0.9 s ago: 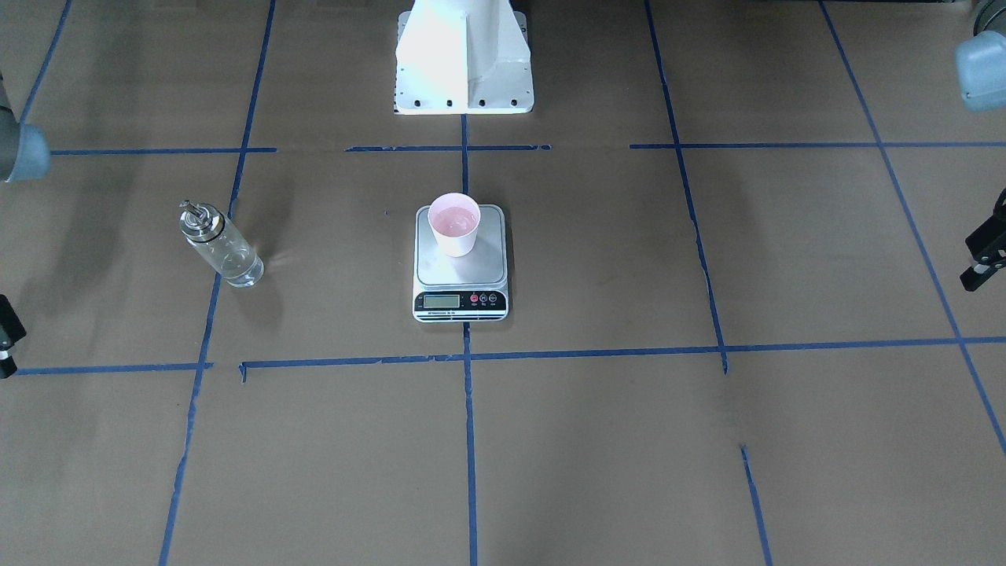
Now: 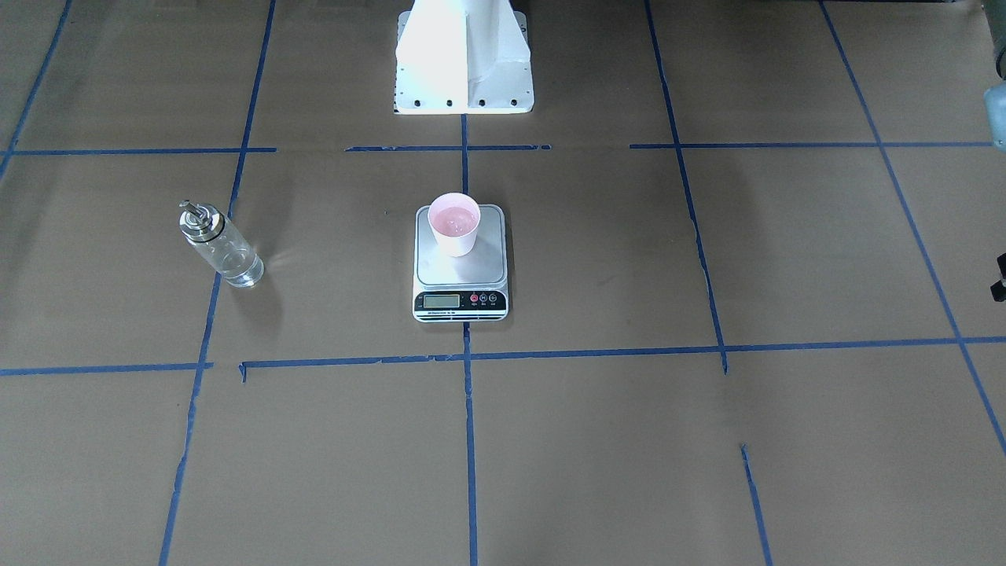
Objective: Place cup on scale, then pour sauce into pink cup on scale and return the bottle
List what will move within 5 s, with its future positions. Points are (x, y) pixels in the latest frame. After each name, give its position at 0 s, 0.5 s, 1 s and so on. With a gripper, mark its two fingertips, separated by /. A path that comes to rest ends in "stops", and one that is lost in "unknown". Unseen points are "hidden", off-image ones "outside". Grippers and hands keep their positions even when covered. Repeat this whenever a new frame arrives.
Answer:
robot's left gripper: outside/(998, 296) outside/(998, 280) outside/(1001, 261) outside outside outside outside outside outside outside outside

